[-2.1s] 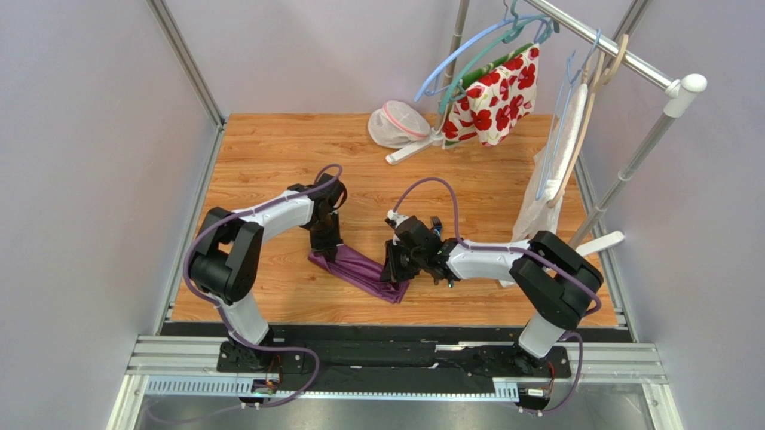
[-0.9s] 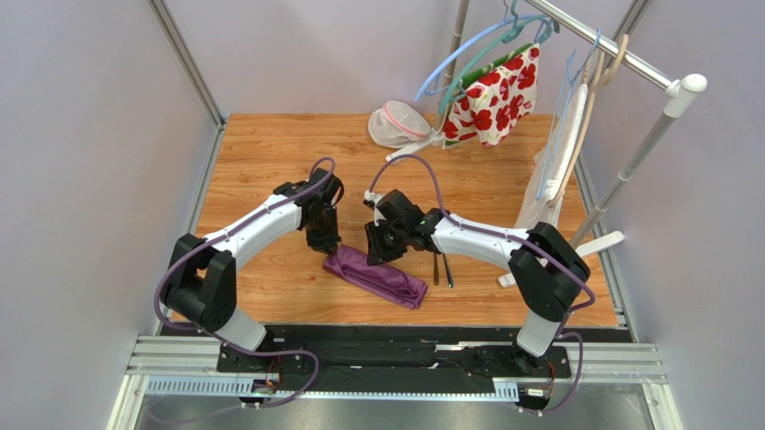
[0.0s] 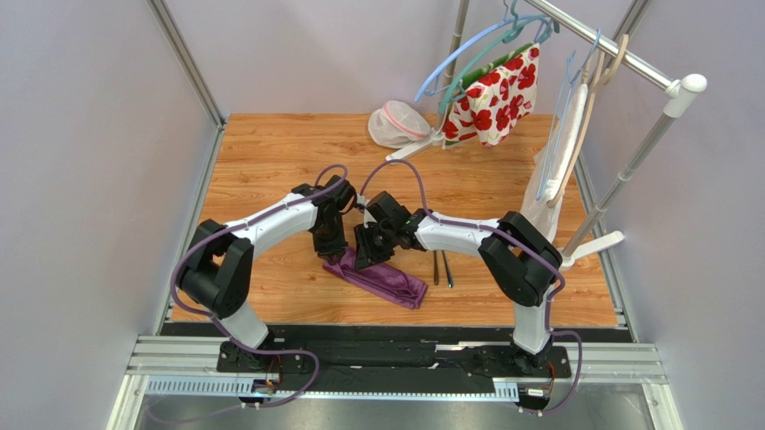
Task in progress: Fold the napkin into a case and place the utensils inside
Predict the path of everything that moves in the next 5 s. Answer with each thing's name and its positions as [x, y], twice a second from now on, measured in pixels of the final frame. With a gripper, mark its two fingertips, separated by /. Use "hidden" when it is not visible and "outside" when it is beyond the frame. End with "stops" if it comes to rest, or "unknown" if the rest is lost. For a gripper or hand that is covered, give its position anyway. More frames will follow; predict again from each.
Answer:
purple napkin: [375, 277] [375, 278] [376, 279] [376, 279] [373, 288] stops
robot's left gripper: [333, 260]/[339, 259] [333, 260]/[338, 259] [336, 259]/[336, 259] [339, 257]/[339, 257] [338, 258]/[338, 258] [341, 257]/[341, 257] [344, 250]/[349, 249] [312, 235]/[318, 233] [308, 240]/[313, 238] [302, 241]/[308, 239] [300, 241]/[306, 239]
robot's right gripper: [356, 267]/[362, 266] [351, 263]/[356, 262] [347, 261]/[350, 261] [342, 263]/[342, 263] [340, 268]/[340, 268] [354, 269]/[359, 268] [374, 284]/[380, 283] [359, 290]/[377, 275] [359, 304]/[375, 284] [361, 300]/[367, 293] [365, 291]/[365, 291]

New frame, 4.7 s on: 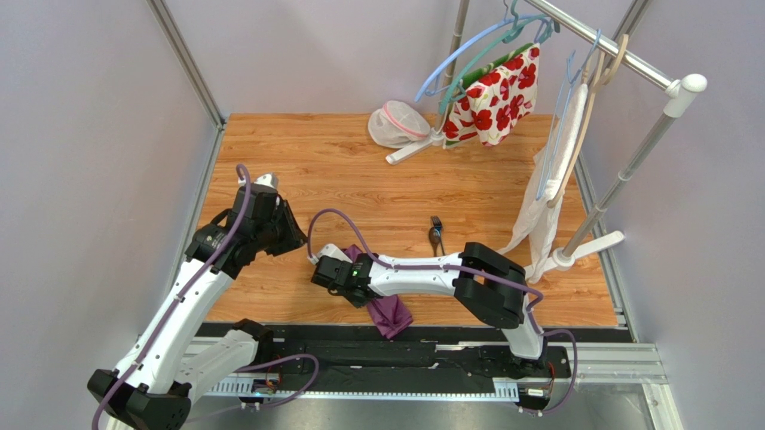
purple napkin: [372, 290] [369, 293] [334, 291] [355, 256] [369, 245] stops
blue metallic fork: [443, 251] [443, 251] [443, 251] [443, 251] [443, 251] [443, 251] [443, 251] [443, 251] [442, 251] [449, 232] [432, 220]
robot's left gripper: [302, 241]/[307, 239] [299, 240]/[304, 238] [302, 234]/[308, 232] [313, 241]/[318, 239] [333, 242]/[336, 241] [359, 237]/[360, 237] [371, 242]/[376, 241] [378, 247]/[383, 247] [379, 249]/[385, 249] [407, 242]/[413, 242] [431, 233]/[436, 234]
robot's right gripper: [363, 295]/[366, 292] [359, 296]/[359, 296] [332, 284]/[332, 284] [350, 250]/[350, 250] [372, 235]/[378, 237] [393, 235]/[406, 233] [424, 229]/[449, 227] [437, 243]/[449, 241] [438, 247]/[443, 246] [449, 230]/[449, 230] [427, 213]/[427, 213]

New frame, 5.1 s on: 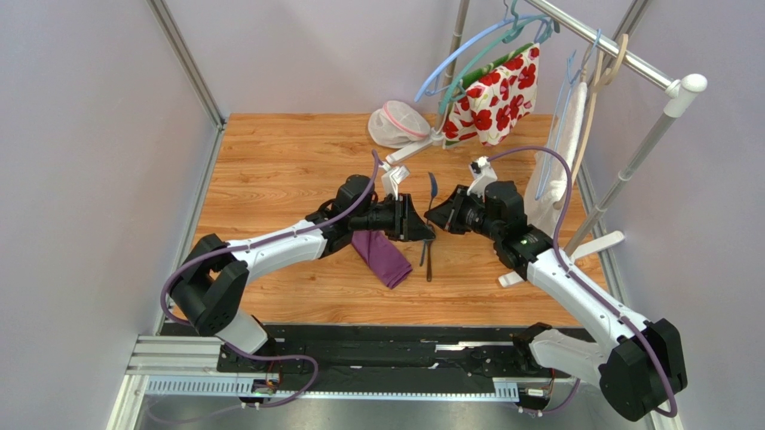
blue metallic fork: [428, 217] [429, 216] [423, 214] [405, 212] [399, 215] [405, 214] [406, 218] [406, 223] [406, 235] [405, 247] [406, 244]
robot's left gripper: [431, 236]/[436, 237] [421, 237]/[426, 239] [424, 244]/[426, 244] [392, 247]/[392, 247] [366, 221]/[366, 221] [381, 209]/[381, 209] [385, 210]/[385, 210] [385, 214]/[385, 214] [381, 202]/[390, 233] [344, 191]/[350, 195] [356, 212]/[356, 212]
robot's right gripper: [426, 214]/[426, 214] [427, 214]/[427, 214] [424, 212]/[424, 212] [441, 206]/[464, 210] [460, 212]/[477, 221] [441, 226]/[455, 239] [443, 224]/[449, 230] [444, 228]/[445, 230] [447, 244]/[447, 245] [433, 268]/[433, 268] [429, 257]/[429, 257]

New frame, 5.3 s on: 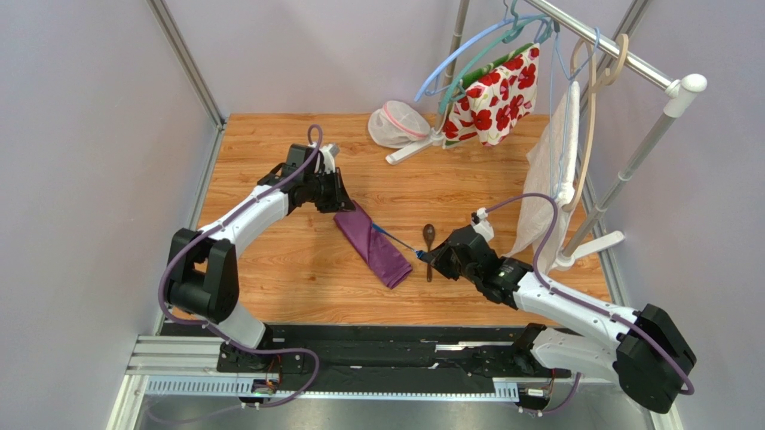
blue metallic fork: [403, 244] [400, 245] [393, 248] [387, 247] [381, 243] [378, 241] stops
robot's left gripper: [355, 209]/[355, 209] [352, 214]/[352, 214] [350, 219]/[350, 219] stops
robot's right gripper: [424, 258]/[424, 258] [423, 261]/[423, 261] [419, 265]/[419, 265] [411, 264]/[411, 264] [405, 259]/[405, 259] [401, 258]/[401, 258] [392, 257]/[393, 257] [387, 254]/[396, 262] [383, 256]/[394, 265] [383, 257]/[395, 265] [389, 251]/[406, 258]

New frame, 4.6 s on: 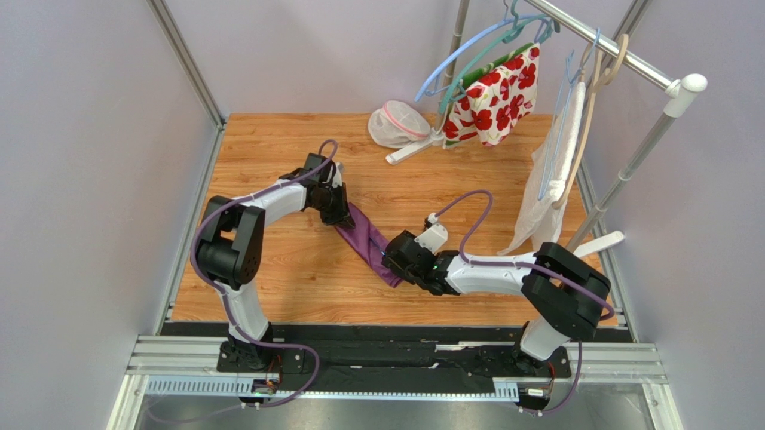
dark brown spoon: [429, 252] hidden [428, 252] [427, 244] [425, 226] [416, 224] [409, 241] [400, 264] [399, 267] stops
robot's left gripper: [355, 225]/[355, 225] [352, 220]/[357, 219] [365, 232]/[373, 233] [365, 247]/[382, 252] [397, 241]/[412, 247] [408, 246]/[419, 251] [402, 259]/[402, 259] [382, 292]/[382, 292] [381, 295]/[381, 295] [378, 298]/[378, 298] [362, 259]/[368, 262]
robot's right gripper: [385, 257]/[399, 266] [391, 244]/[410, 249] [422, 249]/[439, 247] [427, 252]/[427, 252] [425, 223]/[425, 223] [414, 227]/[414, 227] [413, 232]/[427, 233] [425, 259]/[435, 252] [419, 259]/[421, 257] [416, 261]/[418, 260] [415, 261]/[416, 261]

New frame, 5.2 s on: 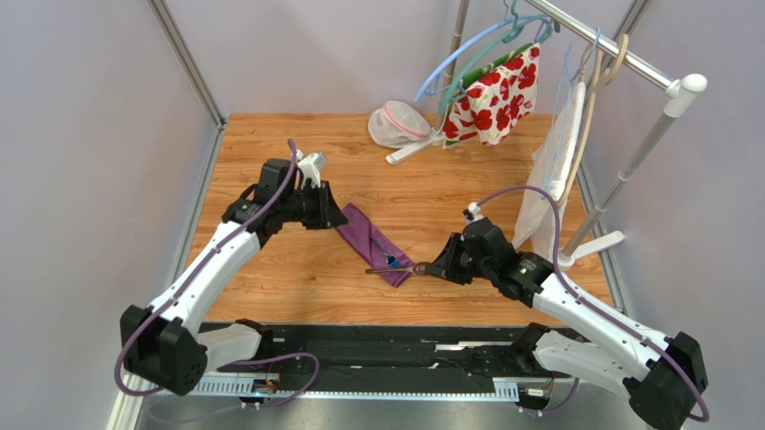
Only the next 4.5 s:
dark brown spoon: [400, 270] [403, 256] [396, 253] [392, 252] [389, 252] [385, 252] [381, 251] [377, 249] stops
robot's right gripper: [426, 272]/[428, 272] [430, 269]/[431, 271] [417, 270]/[418, 271] [412, 269]/[413, 270] [414, 271]/[415, 272] [409, 272]/[410, 273] [400, 269]/[401, 270] [393, 268]/[393, 269] [385, 269]/[387, 271] [379, 268]/[387, 279]

